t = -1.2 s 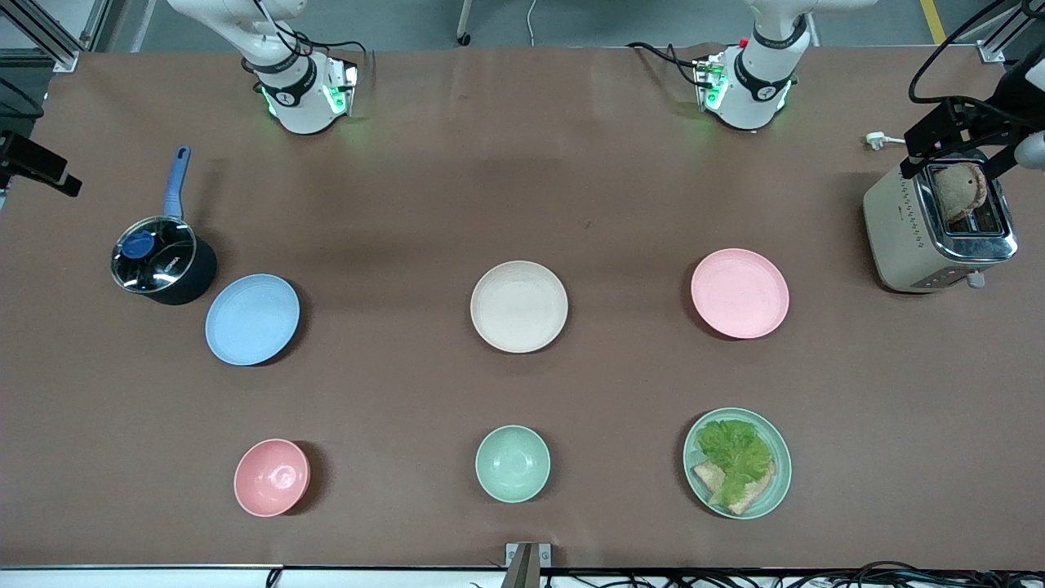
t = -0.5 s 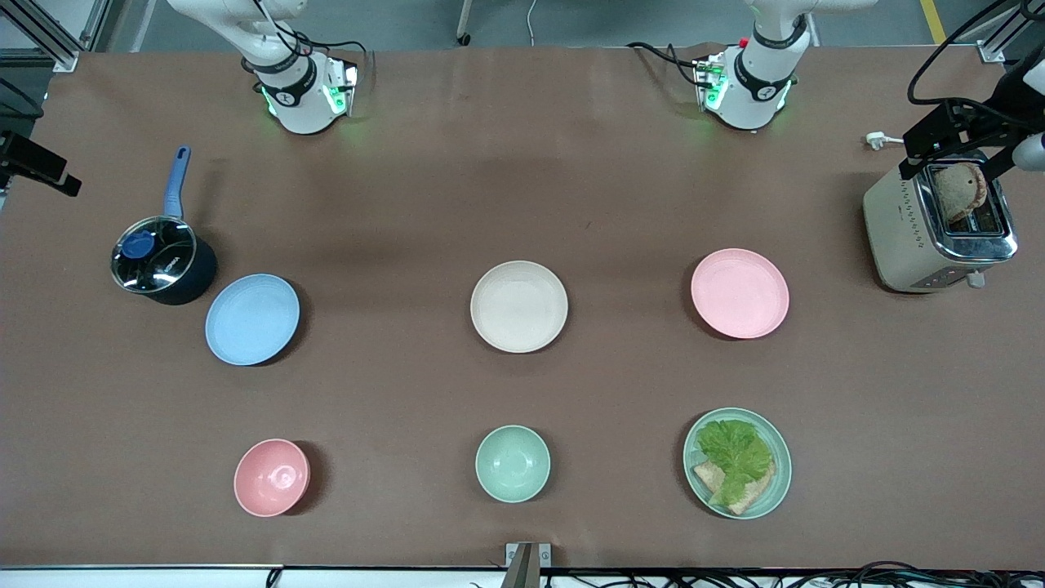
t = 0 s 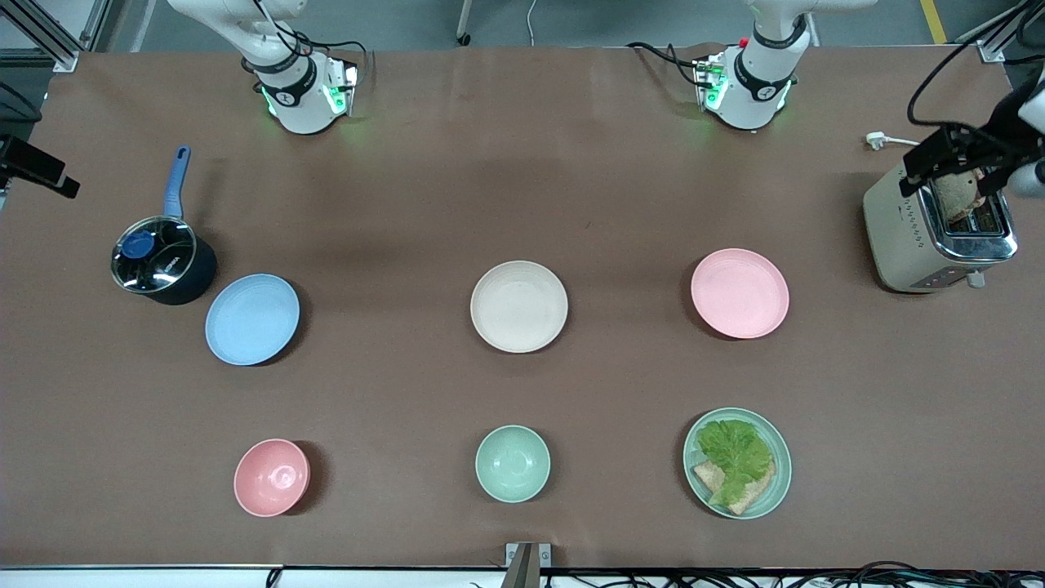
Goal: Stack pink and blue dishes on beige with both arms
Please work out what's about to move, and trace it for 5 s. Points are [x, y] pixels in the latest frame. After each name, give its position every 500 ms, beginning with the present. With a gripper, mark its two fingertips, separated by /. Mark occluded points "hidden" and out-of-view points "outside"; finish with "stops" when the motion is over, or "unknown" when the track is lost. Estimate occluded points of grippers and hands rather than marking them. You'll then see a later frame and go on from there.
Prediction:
pink plate: [740, 292] [740, 292] [740, 292] [740, 292] [739, 292] [716, 292] [638, 293] [555, 298] [518, 308] stops
blue plate: [253, 319] [253, 319] [253, 319] [253, 319] [253, 319] [253, 319] [242, 324] [217, 334] [259, 346] [352, 340] [442, 317]
robot's left gripper: [903, 192]/[975, 192] [871, 263]/[925, 269] [801, 293]/[841, 300] [777, 296]/[803, 301] [770, 295]/[783, 298] [775, 296]/[779, 297] [679, 287]/[682, 287] [589, 288]/[592, 287] [556, 293]/[560, 292] [552, 295]/[581, 289] [623, 283]/[673, 286]
robot's right gripper: [8, 183]/[73, 191] [66, 283]/[117, 284] [142, 345]/[179, 339] [178, 345]/[207, 336] [197, 332]/[217, 327] [212, 327]/[223, 324] [208, 328]/[209, 328] [159, 340]/[161, 340] [207, 343]/[209, 344] [305, 333]/[307, 333] [400, 308]/[402, 309]

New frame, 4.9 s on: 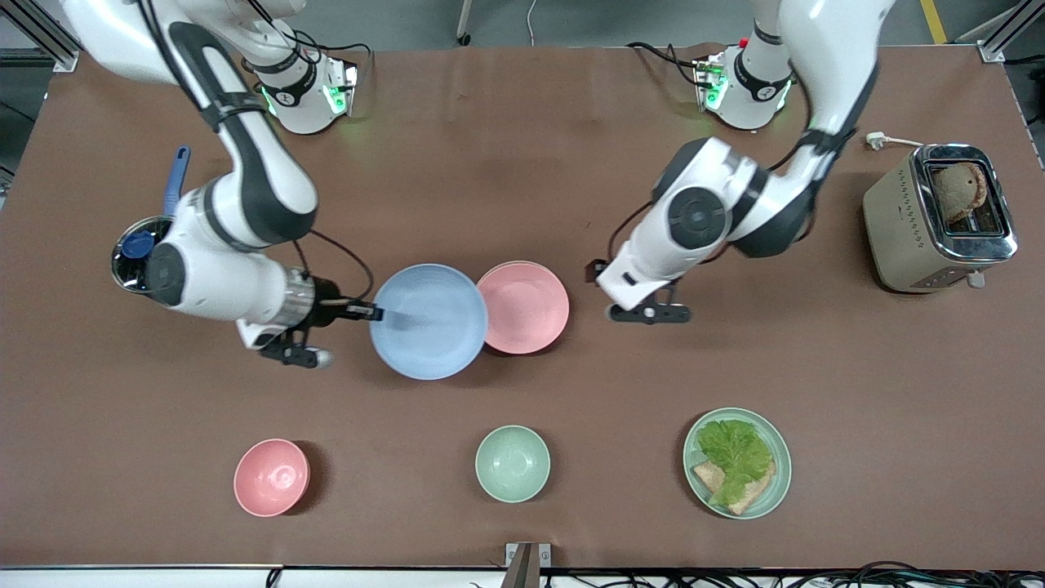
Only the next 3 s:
blue plate: [428, 322] [508, 298] [514, 296] stops
robot's left gripper: [601, 282]/[649, 283] [727, 283]/[789, 293] [818, 213]/[889, 221] [880, 186]/[960, 191] [899, 175]/[980, 179] [892, 165]/[972, 169] [893, 165]/[973, 168]
robot's right gripper: [383, 313]/[384, 313] [460, 289]/[462, 289] [469, 288]/[471, 288] [472, 289]/[476, 290] [416, 275]/[449, 280] [223, 245]/[274, 260] [38, 203]/[101, 215]

